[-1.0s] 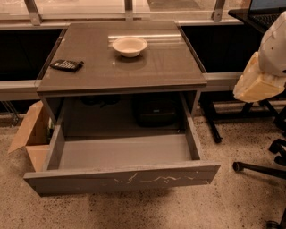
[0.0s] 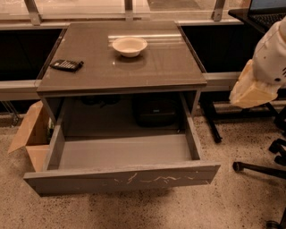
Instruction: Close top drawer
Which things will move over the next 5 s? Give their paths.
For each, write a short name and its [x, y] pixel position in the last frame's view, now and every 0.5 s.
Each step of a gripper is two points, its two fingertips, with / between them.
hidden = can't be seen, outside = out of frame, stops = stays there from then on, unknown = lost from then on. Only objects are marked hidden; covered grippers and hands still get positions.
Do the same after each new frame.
gray scratched drawer: [123, 141] [123, 141] [123, 141] [123, 141] [123, 141] [123, 141] [123, 141] [123, 139] [123, 135] [123, 127] [123, 122]
robot gripper with yellow fingers: [230, 98]/[233, 104] [209, 117]/[212, 133] [195, 131]/[199, 155] [187, 148]/[191, 167] [184, 168]/[186, 173] [180, 179]/[183, 184] [177, 182]/[179, 187] [175, 177]/[178, 189] [176, 165]/[181, 196] [176, 149]/[186, 193] [175, 138]/[183, 171]

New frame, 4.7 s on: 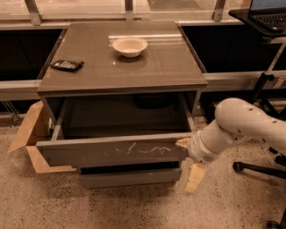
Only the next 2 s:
gray scratched drawer: [123, 124] [123, 121] [123, 117] [123, 113] [123, 110]
robot gripper with yellow fingers: [176, 143]/[188, 191] [174, 135]/[180, 161] [174, 128]/[177, 149] [175, 122]/[177, 145] [175, 115]/[177, 142]

